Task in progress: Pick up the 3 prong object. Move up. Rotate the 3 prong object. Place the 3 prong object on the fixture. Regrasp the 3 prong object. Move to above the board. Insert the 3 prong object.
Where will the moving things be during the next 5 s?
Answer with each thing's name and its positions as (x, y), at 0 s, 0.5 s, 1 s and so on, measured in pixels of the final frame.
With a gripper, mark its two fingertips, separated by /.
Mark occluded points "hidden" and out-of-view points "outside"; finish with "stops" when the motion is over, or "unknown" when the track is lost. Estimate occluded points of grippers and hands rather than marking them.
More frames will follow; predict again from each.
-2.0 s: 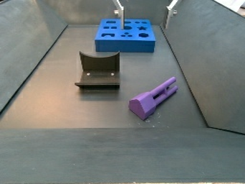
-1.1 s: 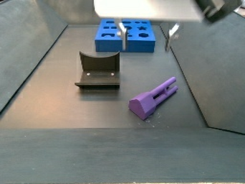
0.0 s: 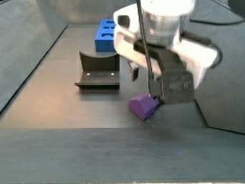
purple three-prong object: (152, 99) (152, 99) (152, 99) (152, 99) (154, 100) (154, 100) (152, 97) (153, 81) (152, 61) (154, 57) (155, 56)
gripper: (136, 81)/(163, 95) (145, 87)/(170, 104) (145, 92)/(169, 108) (145, 92)/(169, 108) (152, 97)/(163, 104) (152, 97)/(163, 104) (151, 94)/(162, 101) (153, 82)/(165, 89) (150, 61)/(162, 66) (152, 58)/(162, 65) (154, 58)/(159, 66)

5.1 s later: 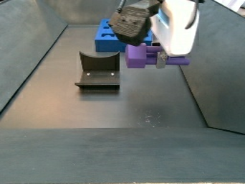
purple three-prong object: (156, 56) (157, 55) (157, 57) (158, 58) (158, 58) (158, 60) (157, 66) (155, 76) (154, 83) stops
gripper: (155, 58)/(159, 66) (157, 58)/(156, 66) (160, 58)/(154, 65) (162, 59)/(152, 64) (163, 60)/(150, 63) (164, 61)/(149, 62) (162, 70)/(149, 71) (160, 80)/(147, 81) (159, 86)/(147, 86) (158, 88)/(146, 88) (167, 82)/(138, 82)

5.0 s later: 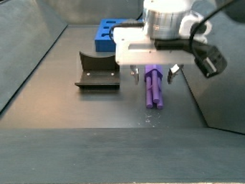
gripper: (167, 82)/(138, 82) (169, 72)/(139, 73) (170, 63)/(141, 68) (166, 64)/(144, 75) (162, 62)/(148, 77) (157, 61)/(154, 79) (152, 61)/(160, 79) (147, 61)/(165, 78) (143, 63)/(169, 76) (141, 66)/(171, 73) (140, 68)/(171, 70)

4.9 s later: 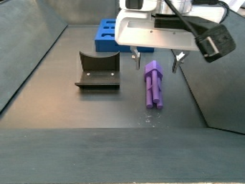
gripper: (140, 68)/(171, 71) (140, 70)/(171, 70) (140, 79)/(169, 80) (139, 86)/(167, 86) (138, 88)/(166, 89) stops

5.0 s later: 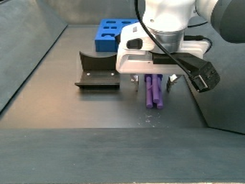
purple three-prong object: (154, 84) (154, 84) (155, 75) (157, 65) (159, 52) (162, 37) (157, 25) (139, 15) (121, 6) (110, 8) (101, 13)
gripper: (138, 88)/(166, 89) (146, 88)/(158, 88) (147, 79)/(160, 79) (148, 71)/(162, 71) (149, 59)/(164, 59) (152, 46)/(168, 46) (149, 27)/(165, 28) (124, 13)/(139, 16) (111, 7)/(125, 10) (105, 9)/(119, 12) (90, 18)/(104, 19)

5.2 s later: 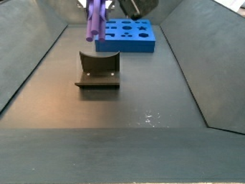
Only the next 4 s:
purple three-prong object: (96, 14) (98, 25) (99, 51) (99, 56) stops
gripper: (89, 17)/(104, 18) (92, 26)/(106, 26) (93, 53)/(105, 53) (93, 61)/(105, 61) (84, 59)/(111, 58) (80, 40)/(110, 39) (77, 18)/(109, 17) outside outside

